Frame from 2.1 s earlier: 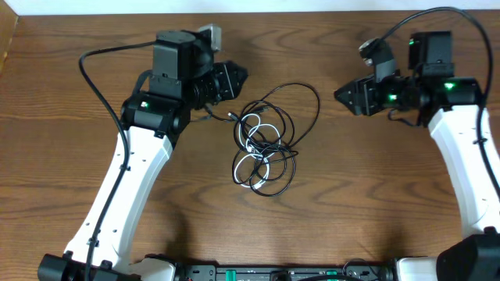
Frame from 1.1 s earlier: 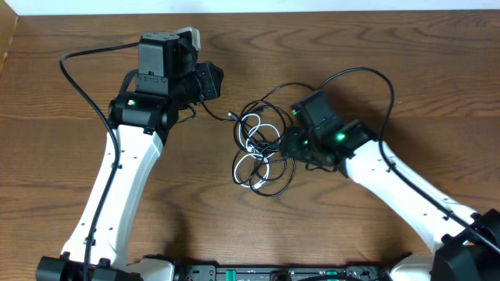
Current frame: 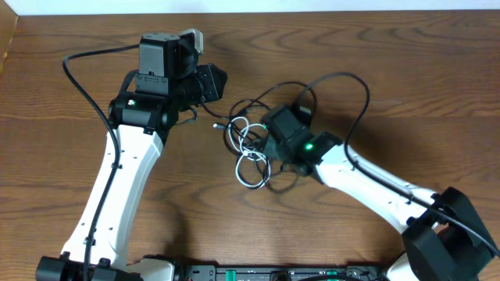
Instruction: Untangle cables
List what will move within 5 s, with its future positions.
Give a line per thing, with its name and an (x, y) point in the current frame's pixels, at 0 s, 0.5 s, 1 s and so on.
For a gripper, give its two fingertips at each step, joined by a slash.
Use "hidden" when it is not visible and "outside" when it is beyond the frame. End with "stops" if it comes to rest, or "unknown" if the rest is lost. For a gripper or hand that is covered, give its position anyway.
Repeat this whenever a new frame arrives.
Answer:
white cable: (248, 151) (290, 114) (312, 97) (302, 110) (303, 116) (304, 116) (301, 118) (296, 128) (290, 138) (290, 142) (293, 142)
long black cable: (272, 131) (291, 93) (307, 76) (304, 81) (307, 83) (308, 84) (306, 86) (309, 90) (313, 94) (316, 96) (318, 98)
short black cable: (252, 130) (274, 94) (294, 82) (292, 95) (294, 101) (295, 102) (294, 105) (294, 107) (294, 110) (295, 111) (297, 112)
robot's left gripper: (216, 78)/(225, 76) (226, 86)/(236, 85) (250, 87)/(258, 89) (268, 84)/(274, 87) (282, 89)/(290, 93) (278, 98)/(286, 101) (272, 101)/(280, 103) (270, 121)/(279, 122) (291, 116)/(297, 118) (309, 119)/(314, 121) (315, 120)/(321, 123)
robot's right gripper: (276, 138)/(276, 138) (329, 55)/(329, 55) (319, 44)/(319, 44) (319, 40)/(319, 40) (318, 40)/(318, 40) (320, 39)/(320, 39) (320, 39)/(320, 39) (330, 38)/(330, 38) (334, 39)/(334, 39) stops

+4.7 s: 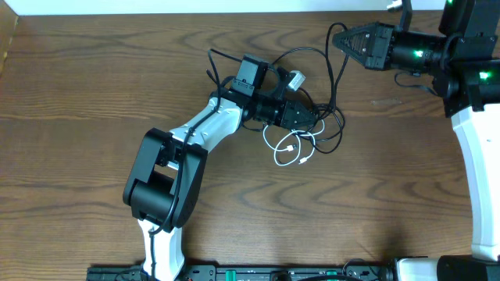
white cable: (291, 142) (293, 143) (288, 139) (275, 119) (262, 103) (260, 101) (258, 100) (251, 101) (249, 108) (249, 111) (250, 106)
long black cable: (317, 97) (319, 98) (314, 98) (292, 101) (269, 99) (262, 96) (262, 97) (259, 99) (255, 98) stops
short black cable: (296, 112) (298, 113) (293, 110) (282, 93) (270, 80) (266, 78) (264, 77) (257, 76) (257, 82) stops
robot's left gripper: (310, 118)/(315, 120) (321, 124)/(325, 126) (314, 121)/(315, 121) (293, 92)/(294, 92) (273, 68)/(274, 68) (273, 66)/(274, 66) (275, 62)/(276, 63) (274, 59)/(275, 60) (273, 60)/(275, 60) (273, 60)/(274, 60) (262, 60)/(263, 60)
robot's right gripper: (335, 40)/(335, 40) (335, 40)/(335, 40) (337, 44)/(337, 44) (360, 59)/(387, 68) (334, 69)/(360, 74) (292, 80)/(312, 79) (294, 79)/(311, 78) (279, 80)/(300, 76) (272, 94)/(292, 89) (280, 113)/(300, 110) (291, 111)/(314, 102)

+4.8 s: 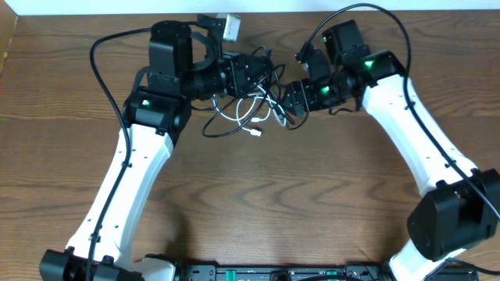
white cable: (250, 108) (251, 104) (252, 102) (258, 98) (290, 79) (347, 60) (275, 90) (264, 99) (252, 108) (245, 88) (237, 92)
long black cable: (252, 98) (251, 97) (250, 97) (255, 94) (281, 83) (337, 94) (301, 122) (296, 127) (291, 133) (289, 122) (299, 122)
short black cable: (254, 86) (253, 82) (253, 80) (253, 82) (256, 87) (270, 86) (238, 94) (242, 100) (246, 107) (233, 94) (227, 96)
robot's left gripper: (267, 62)/(268, 62) (262, 60)/(263, 60) (264, 61)/(265, 61) (265, 62)/(266, 62) (251, 68)/(253, 68) (236, 71)/(237, 71) (190, 70)/(191, 69) (203, 68)/(204, 67) (221, 57)/(222, 57) (219, 43)/(221, 43) (223, 47)/(225, 48)
robot's right gripper: (283, 104)/(307, 100) (287, 120)/(306, 103) (281, 111)/(300, 89) (287, 106)/(289, 104) (329, 64)/(329, 64) (417, 46)/(417, 46) (468, 67)/(468, 67) (419, 70)/(433, 74) (354, 82)/(374, 87) (307, 105)/(330, 107) (260, 117)/(282, 107)

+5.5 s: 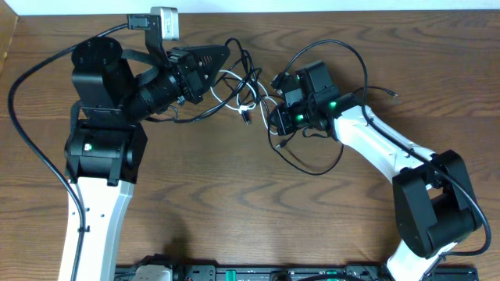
white cable: (245, 97) (321, 100) (386, 103) (426, 128) (479, 159) (423, 111) (406, 114) (465, 162) hidden hidden (495, 221)
long black cable: (299, 122) (300, 123) (298, 123) (260, 123) (218, 127) (234, 126) (289, 137) (305, 142) stops
short black cable: (228, 98) (247, 97) (258, 95) (205, 90) (151, 86) (186, 89) (246, 119) (264, 133) stops
robot's left gripper: (226, 49)/(227, 50) (224, 55)/(225, 55) (191, 52)/(193, 52) (109, 55)/(110, 54) (101, 55)/(102, 54) (196, 51)/(198, 50) (256, 68)/(265, 69) (257, 70)/(271, 72) (261, 72)/(274, 74) (268, 71)/(281, 73) (271, 72)/(283, 74)
robot's right gripper: (269, 118)/(269, 118) (362, 76)/(362, 76) (492, 97)/(492, 97) outside outside (443, 74)/(443, 74) (444, 86)/(444, 86) outside outside outside outside

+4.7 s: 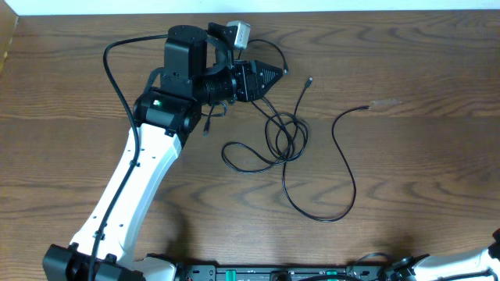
long black cable: (305, 143) (305, 143) (305, 143) (305, 143) (305, 143) (305, 143) (305, 143) (305, 143) (305, 144) (332, 114) (362, 78)
short black cable: (266, 135) (266, 135) (266, 135) (266, 135) (266, 135) (266, 135) (266, 135) (265, 136) (262, 138) (297, 98) (330, 61)
robot's left gripper: (269, 71)/(282, 73) (271, 73)/(283, 74) (258, 70)/(272, 70) (212, 79)/(228, 78) (207, 82)/(224, 81) (196, 85)/(214, 84) (192, 87)/(210, 86) (192, 88)/(210, 87) (192, 90)/(210, 89) (192, 93)/(210, 92) (192, 95)/(210, 94)
robot's right gripper: outside outside outside (475, 49)/outside (391, 110)/(426, 121) (314, 125)/(345, 130) (295, 138)/(324, 142) (288, 143)/(309, 148) (292, 148)/(292, 148) (312, 98)/(312, 98) (364, 13)/(364, 13)

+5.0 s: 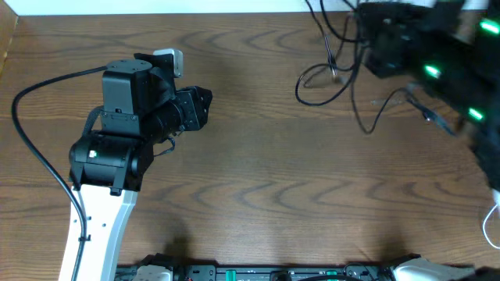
long black cable: (362, 78) (331, 119) (334, 148) (337, 146) (338, 144) (338, 144) (338, 144) (338, 144) (351, 132) (363, 120) (352, 115)
short black cable: (330, 61) (289, 109) (284, 137) (280, 136) (279, 136) (279, 136) (278, 136) (277, 137) (301, 99) (324, 62) (309, 58)
robot's left gripper: (192, 95)/(210, 94) (194, 95)/(212, 94) (194, 95)/(212, 94) (194, 96)/(212, 95) (194, 96)/(212, 96) (194, 96)/(212, 96) (194, 96)/(212, 96) (194, 96)/(212, 96) (194, 98)/(212, 97) (194, 99)/(212, 98) (217, 97)/(233, 99)
robot's right gripper: (364, 13)/(364, 13) (300, 58)/(300, 58) (283, 54)/(297, 45) (325, 73)/(332, 71) (312, 108)/(317, 106) (282, 130)/(296, 125) (275, 136)/(292, 134) (279, 140)/(279, 140) (292, 93)/(292, 93) (349, 15)/(349, 15) (318, 22)/(318, 22)

